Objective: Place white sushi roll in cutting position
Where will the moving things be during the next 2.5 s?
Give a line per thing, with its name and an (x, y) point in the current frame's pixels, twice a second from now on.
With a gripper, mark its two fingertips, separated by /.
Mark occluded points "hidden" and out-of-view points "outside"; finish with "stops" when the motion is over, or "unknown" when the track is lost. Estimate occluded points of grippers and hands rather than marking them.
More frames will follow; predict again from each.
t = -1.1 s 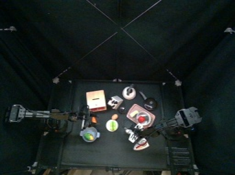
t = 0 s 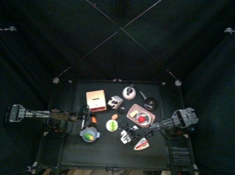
robot's right gripper: (123, 138)/(127, 134) (123, 133)/(129, 130) (120, 132)/(126, 131) (120, 133)/(126, 134) stops

